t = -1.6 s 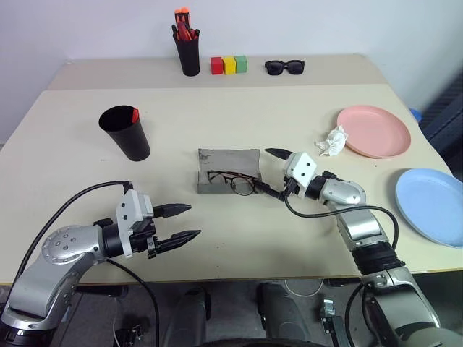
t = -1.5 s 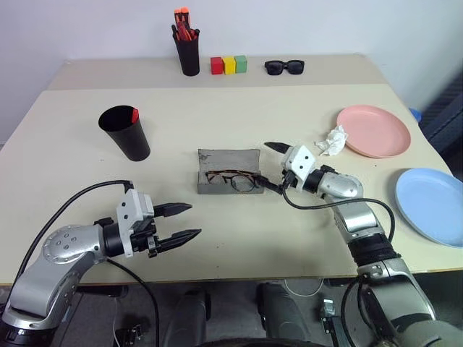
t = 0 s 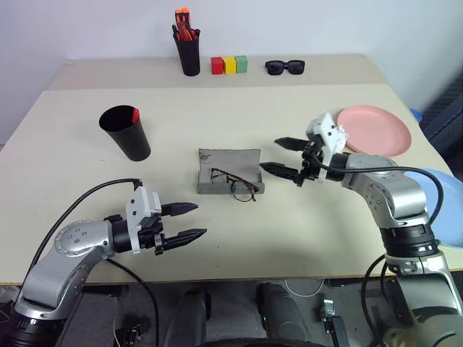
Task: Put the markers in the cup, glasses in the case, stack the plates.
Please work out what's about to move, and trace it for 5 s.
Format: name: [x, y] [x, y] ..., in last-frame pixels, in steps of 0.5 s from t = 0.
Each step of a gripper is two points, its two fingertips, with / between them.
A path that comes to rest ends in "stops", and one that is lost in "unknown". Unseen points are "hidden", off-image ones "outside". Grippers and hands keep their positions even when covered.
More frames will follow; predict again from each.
tortoiseshell eyeglasses: [234, 184] [233, 185] [232, 186] [229, 186] [230, 185] [229, 185] [229, 184] [231, 181] [226, 178] [226, 153] [214, 147]
gray glasses case: [230, 172] [230, 172] [229, 173] [221, 173] [221, 172] [220, 172] [220, 172] [221, 172] [219, 170] stops
right gripper: [259, 164]/[273, 141] [246, 175]/[256, 157] [233, 186]/[238, 174] [227, 189]/[229, 185] [226, 191]/[229, 182] [226, 196]/[230, 180] [226, 201]/[232, 178] [227, 193]/[234, 173] [228, 184]/[231, 178] [233, 162]/[235, 156] [221, 156]/[223, 151]

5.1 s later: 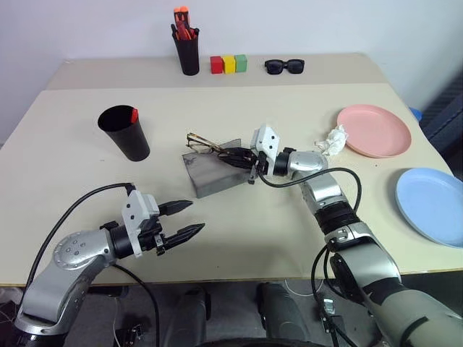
tortoiseshell eyeglasses: [211, 147] [218, 169] [229, 172] [233, 174] [232, 177] [235, 179] [239, 179] [240, 179] [239, 179] [242, 182] [248, 184]
gray glasses case: [219, 168] [222, 172] [225, 171] [227, 172] [228, 173] [231, 174] [236, 174] [237, 173] [238, 177] [242, 182] [246, 182]
blue plate: [440, 207] [440, 207] [440, 207] [440, 207] [440, 207] [443, 209] [450, 213] stops
crumpled white tissue: [332, 142] [332, 142] [332, 142] [332, 142] [332, 142] [332, 142] hidden [342, 144] stops
left gripper: [193, 202]/[205, 224] [190, 202]/[203, 224] [191, 200]/[204, 221] [191, 201]/[204, 222] [190, 204]/[203, 226] [190, 185]/[203, 203] [195, 144]/[203, 152] [210, 135]/[211, 137] [224, 160]/[225, 162] [232, 178]/[233, 181] [246, 170]/[246, 173]
right gripper: [218, 155]/[220, 151] [222, 172]/[225, 168] [234, 173]/[236, 169] [239, 176]/[240, 171] [238, 183]/[237, 169] [247, 180]/[247, 150] [273, 179]/[284, 147] [300, 206]/[322, 179] [310, 210]/[337, 187] [321, 203]/[352, 182] [346, 196]/[382, 181]

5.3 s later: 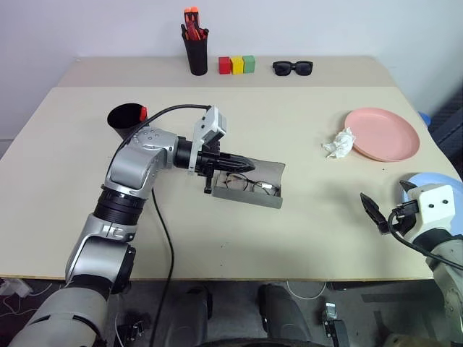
gray glasses case: [249, 182] [249, 182] [249, 182] [249, 182] [249, 186] [249, 189] stops
left gripper: [255, 166]/[255, 168] [255, 157]/[255, 159] [252, 155]/[253, 157] [250, 153]/[251, 156] [246, 160]/[247, 164] [243, 168]/[244, 171] [244, 178]/[245, 184] [272, 173]/[271, 187] [300, 168]/[297, 190] [291, 171]/[284, 209] [283, 172]/[280, 207]
right gripper: [360, 192]/[399, 181] [351, 200]/[387, 184] [338, 209]/[370, 189] [328, 216]/[357, 192] [327, 213]/[355, 190] [326, 209]/[354, 187] [330, 209]/[360, 187] [352, 211]/[386, 195] [374, 213]/[412, 202] [383, 211]/[421, 206] [389, 208]/[412, 206]

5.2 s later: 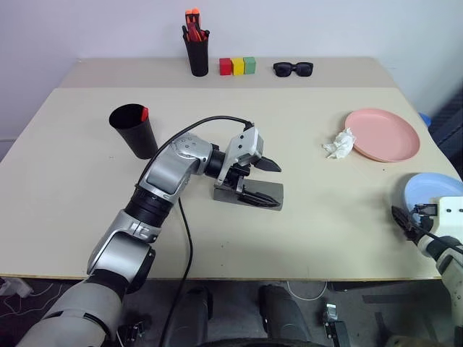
blue plate: [449, 211] [455, 185] [430, 145] [404, 137] [378, 129] [378, 129] [378, 129] [379, 130] [380, 130] stops
crumpled white tissue: [340, 144] [338, 143] [335, 143] [334, 143] [333, 143] [334, 142] [333, 141] [353, 134] [371, 136] [389, 138] [391, 139]
left gripper: [281, 171]/[281, 204] [278, 169]/[280, 201] [273, 164]/[279, 194] [267, 158]/[278, 187] [260, 153]/[276, 179] [258, 152]/[274, 178] [255, 150]/[271, 176] [242, 148]/[260, 172] [225, 145]/[247, 167] [209, 142]/[233, 163] [181, 168]/[204, 189]
right gripper: [392, 206]/[405, 205] [407, 185]/[414, 183] [386, 153]/[398, 147] [358, 143]/[379, 133] [329, 134]/[360, 119] [325, 142]/[344, 133] [331, 142]/[338, 139] [339, 145]/[352, 139] [345, 157]/[366, 147] [351, 168]/[381, 155] [362, 198]/[391, 183]

